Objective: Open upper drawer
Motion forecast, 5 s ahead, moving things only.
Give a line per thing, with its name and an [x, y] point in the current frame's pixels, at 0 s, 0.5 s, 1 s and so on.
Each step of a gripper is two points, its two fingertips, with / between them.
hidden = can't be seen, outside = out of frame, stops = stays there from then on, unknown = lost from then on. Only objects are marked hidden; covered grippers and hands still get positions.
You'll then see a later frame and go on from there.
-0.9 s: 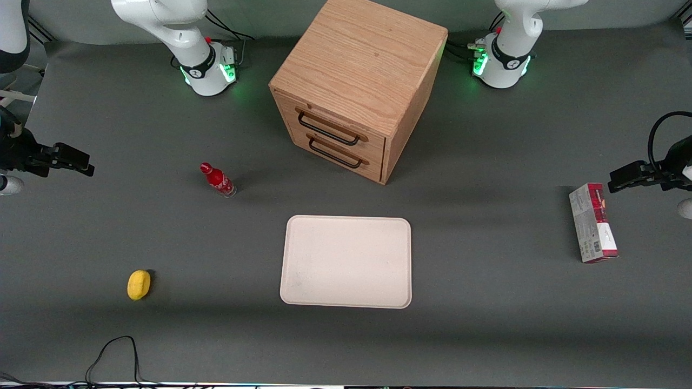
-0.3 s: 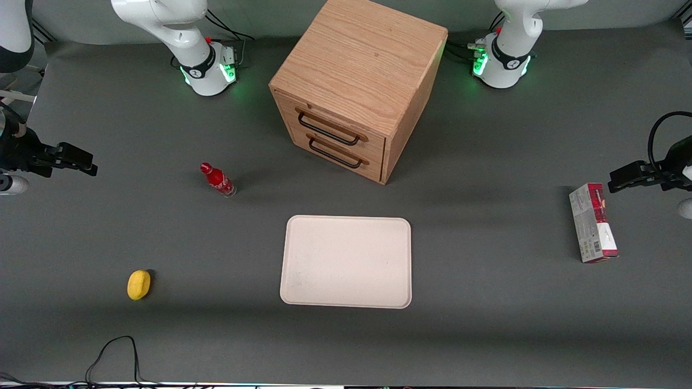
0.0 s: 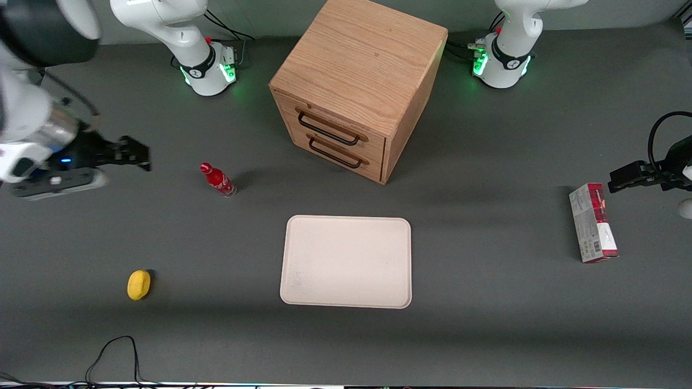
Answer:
wooden upper drawer with black handle: [350, 90] [350, 90] [350, 90] [350, 90] [350, 90] [350, 90] [350, 90] [350, 90] [350, 90] [347, 96] [339, 110]
gripper: [106, 177]/[148, 168] [217, 167]/[253, 147] [277, 149]/[307, 124] [296, 135]/[323, 109] [300, 136]/[322, 105] [305, 148]/[325, 119] [307, 152]/[327, 124] [306, 156]/[326, 129] [304, 159]/[323, 132] [302, 162]/[322, 136] [293, 183]/[315, 156]

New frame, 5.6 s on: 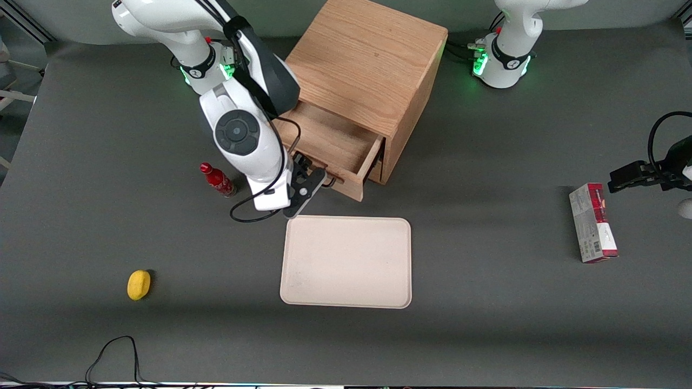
wooden upper drawer with black handle: [329, 128] [322, 140] [315, 152] [311, 159] [309, 164] stops
gripper: [282, 203]/[304, 176] [271, 215]/[294, 189] [261, 229]/[285, 202] [254, 236]/[279, 210] [247, 243]/[273, 218] [239, 242]/[266, 215] [186, 230]/[220, 202] [113, 199]/[157, 185] [62, 187]/[104, 184] [54, 179]/[93, 178] [54, 181]/[93, 181]

